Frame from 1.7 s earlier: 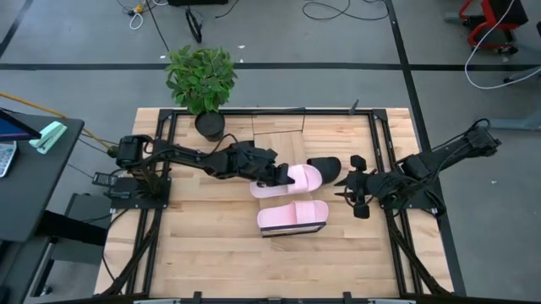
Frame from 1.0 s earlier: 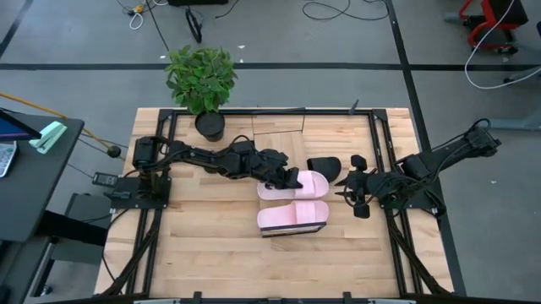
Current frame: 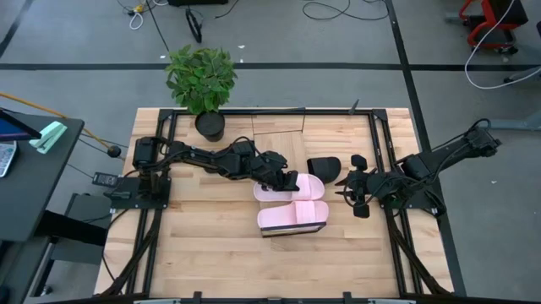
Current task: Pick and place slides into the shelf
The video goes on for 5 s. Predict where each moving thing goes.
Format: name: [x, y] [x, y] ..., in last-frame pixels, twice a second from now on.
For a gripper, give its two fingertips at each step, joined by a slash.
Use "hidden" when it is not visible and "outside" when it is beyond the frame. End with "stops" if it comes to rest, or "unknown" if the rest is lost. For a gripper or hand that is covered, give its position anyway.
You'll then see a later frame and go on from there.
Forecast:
robot's left gripper: [297, 190]/[298, 189] [298, 189]/[299, 189] [297, 191]/[300, 190] [299, 190]/[303, 189] [296, 191]/[302, 190] [292, 191]/[298, 192] [291, 193]/[297, 193] [290, 195]/[296, 194] [286, 188]/[291, 188] [272, 182]/[277, 184] [260, 180]/[264, 181]
robot's right gripper: [335, 193]/[335, 186] [336, 193]/[335, 186] [335, 193]/[335, 186] [335, 193]/[335, 186] [335, 193]/[335, 186] [335, 193]/[335, 186] [335, 193]/[335, 186] [336, 193]/[335, 186] [335, 193]/[335, 186] [342, 173]/[345, 166] [347, 159]/[351, 154]

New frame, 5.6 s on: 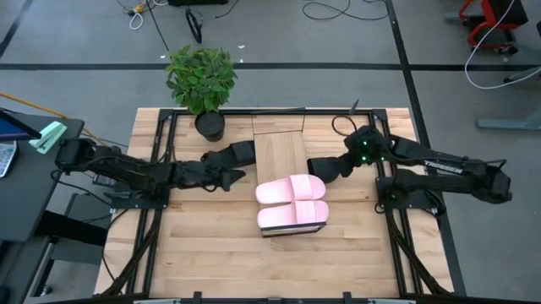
robot's right gripper: [332, 163]/[335, 160] [328, 163]/[331, 162] [324, 163]/[327, 162] [325, 165]/[327, 164] [326, 164]/[329, 163] [323, 167]/[326, 166] [323, 165]/[324, 165] [333, 163]/[333, 163] [337, 166]/[339, 165] [337, 167]/[344, 166] [329, 163]/[333, 164]

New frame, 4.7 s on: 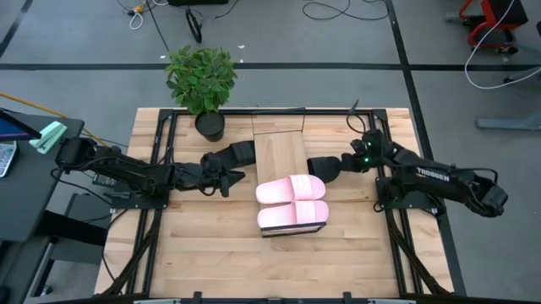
black slide: [311, 171] [311, 171] [311, 171] [311, 171] [311, 171] [311, 171] [312, 171] [320, 170] [332, 163] [358, 142] [345, 138]
robot's right gripper: [332, 167]/[337, 168] [329, 163]/[334, 164] [326, 163]/[331, 164] [324, 164]/[328, 164] [320, 165]/[325, 165] [322, 164]/[323, 164] [325, 166]/[325, 166] [336, 166]/[336, 166] [349, 158]/[349, 158] [365, 140]/[366, 140] [354, 127]/[354, 127]

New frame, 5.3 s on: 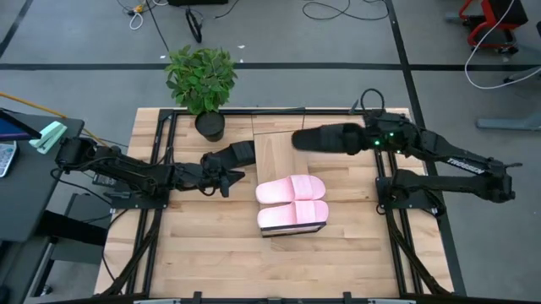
black slide: [330, 139] [301, 150] [289, 152] [286, 158] [287, 160] [288, 166] stops
robot's right gripper: [338, 135]/[339, 135] [310, 145]/[310, 145] [297, 145]/[297, 145] [294, 147]/[294, 147] [296, 154]/[297, 154] [302, 161]/[303, 160] [305, 162]/[305, 162] [304, 163]/[306, 163] [304, 164]/[308, 162] [308, 162]/[313, 160] [329, 155]/[335, 152]

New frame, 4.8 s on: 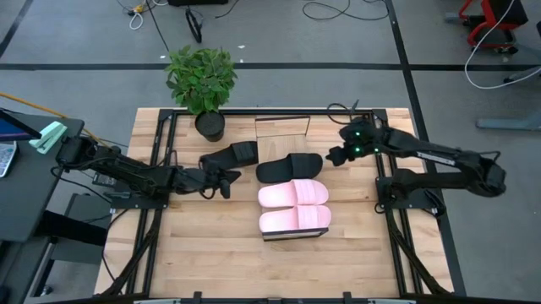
black slide: [237, 155] [237, 155] [237, 155] [237, 155] [237, 155] [238, 155] [237, 155] [228, 156] [223, 158] [229, 152] [244, 142]
robot's left gripper: [240, 173]/[241, 174] [235, 165]/[236, 165] [231, 157]/[233, 155] [232, 159]/[238, 155] [236, 158]/[240, 155] [236, 151]/[236, 151] [236, 152]/[236, 152] [231, 155]/[231, 155] [224, 156]/[224, 156] [227, 155]/[227, 155] [236, 141]/[236, 141]
robot's right gripper: [324, 158]/[330, 156] [331, 153]/[337, 148] [331, 153]/[337, 147] stops

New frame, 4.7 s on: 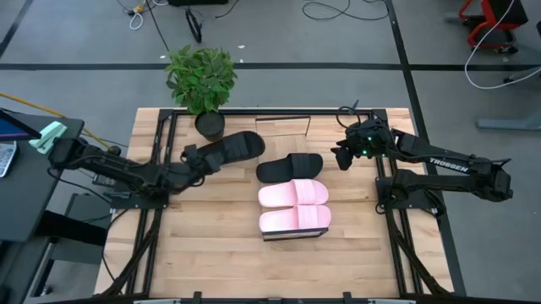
black slide: [232, 149] [250, 139] [277, 136] [284, 134] [285, 135] [287, 139] [288, 137] [287, 137] [285, 139] stops
robot's left gripper: [228, 150]/[228, 150] [246, 139]/[246, 139] [277, 135]/[277, 135] [284, 136]/[284, 135] [284, 132]/[284, 132] [287, 138]/[287, 138] [287, 134]/[287, 134] [285, 135]/[286, 135] [286, 138]/[286, 138] stops

